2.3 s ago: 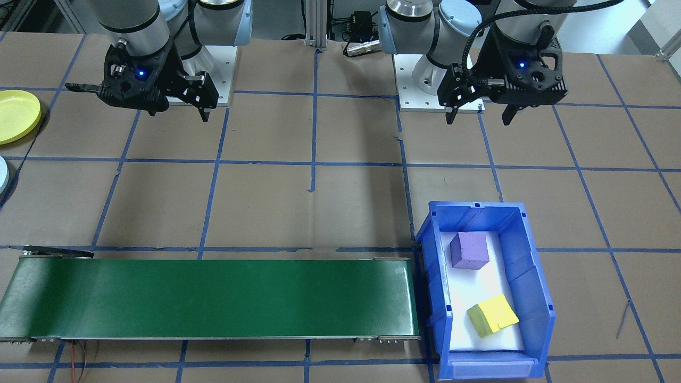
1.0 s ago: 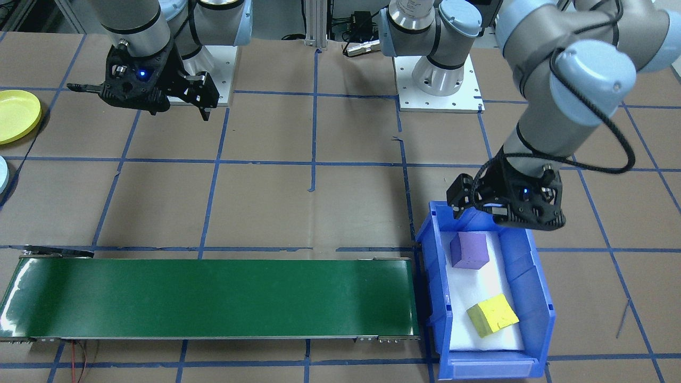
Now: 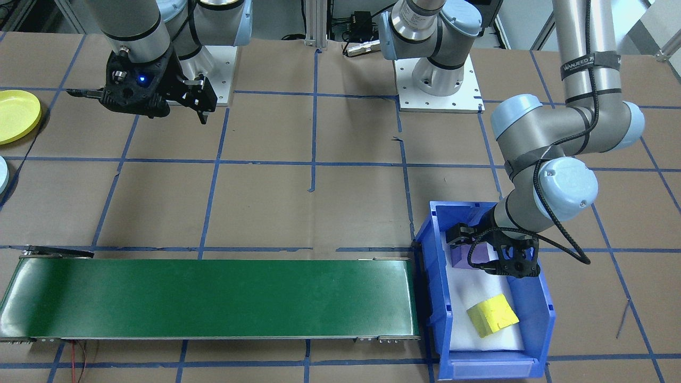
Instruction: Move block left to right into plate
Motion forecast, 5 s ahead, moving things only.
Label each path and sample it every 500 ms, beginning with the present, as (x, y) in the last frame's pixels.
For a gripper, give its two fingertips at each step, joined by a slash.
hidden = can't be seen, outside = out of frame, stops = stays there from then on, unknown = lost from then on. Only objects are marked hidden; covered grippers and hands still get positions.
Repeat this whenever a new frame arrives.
purple block: (469, 250) (479, 249) (474, 249) (432, 252) (393, 266) (372, 281) (365, 290) (349, 289) (334, 288) (319, 287) (303, 287)
robot's left gripper: (489, 249)/(457, 247) (480, 254)/(462, 254) (507, 240)/(485, 241) (461, 233)/(436, 232) (400, 267)/(373, 264) (396, 277)/(356, 273) (399, 281)/(353, 276) (453, 271)/(403, 270) (511, 283)/(466, 290) (518, 300)/(479, 311) (504, 313)/(480, 322)
robot's right gripper: (203, 120)/(155, 115) (203, 120)/(154, 115) (204, 119)/(155, 114) (204, 119)/(156, 114) (204, 119)/(155, 114) (204, 135)/(156, 135) (213, 223)/(167, 226) (234, 260)/(192, 261) (247, 267)/(207, 267) (251, 271)/(213, 272) (253, 271)/(216, 271)

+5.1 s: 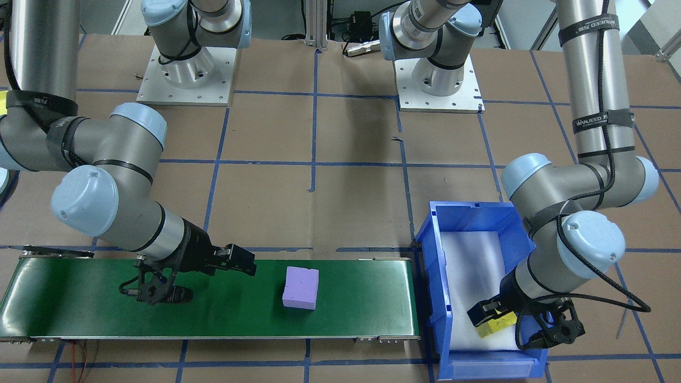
purple block: (301, 287) (284, 288) (268, 288) (251, 289) (235, 291) (222, 293) hidden hidden hidden hidden hidden
yellow block: (493, 316) (494, 299) (495, 282) (477, 273) (436, 273) (402, 274) (393, 281) (385, 287) (376, 294) (361, 293) (345, 293)
robot's left gripper: (502, 315)/(480, 322) (505, 320)/(487, 326) (519, 294)/(499, 299) (493, 257)/(472, 260) (447, 258)/(426, 258) (410, 273)/(390, 271) (400, 282)/(381, 280) (408, 289)/(367, 286) (410, 293)/(365, 291) (437, 243)/(387, 242) (496, 169)/(445, 172)
robot's right gripper: (254, 271)/(216, 271) (254, 272)/(216, 272) (255, 277)/(218, 277) (256, 278)/(219, 278) (257, 281)/(220, 281) (230, 296)/(219, 297) (144, 291)/(130, 293) outside outside outside outside

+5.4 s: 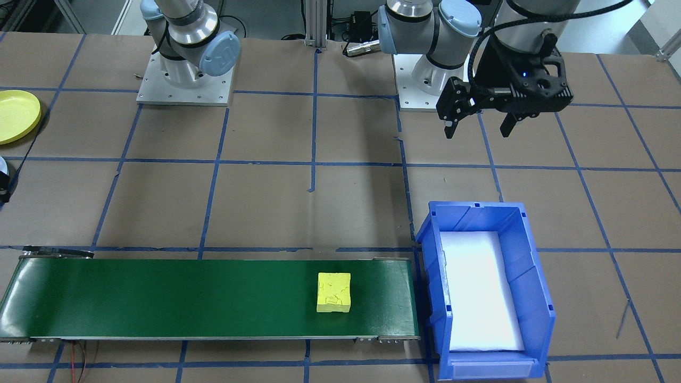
yellow block: (334, 293) (316, 293) (299, 293) (282, 293) (264, 293) (248, 293) (234, 293) (222, 293) (213, 294) (205, 294) (194, 295)
robot's left gripper: (503, 133)/(451, 135) (501, 117)/(450, 117) stops
robot's right gripper: (11, 202)/outside (109, 248)/(66, 249) (179, 265)/(140, 263) (203, 284)/(165, 281) (213, 288)/(176, 285) stops

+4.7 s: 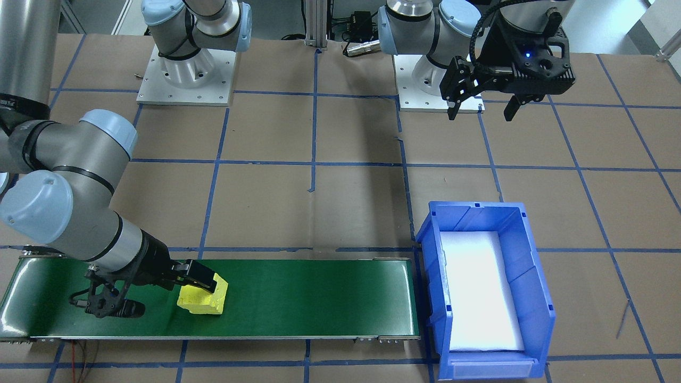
yellow block: (202, 294) (191, 296) (146, 294) (105, 293) hidden hidden hidden hidden (10, 120) stops
robot's right gripper: (213, 288)/(175, 286) (214, 288)/(176, 285) (190, 289)/(187, 289) (82, 279)/(78, 279) outside outside outside outside (7, 146)/outside (103, 166)/(53, 167) (213, 133)/(161, 135)

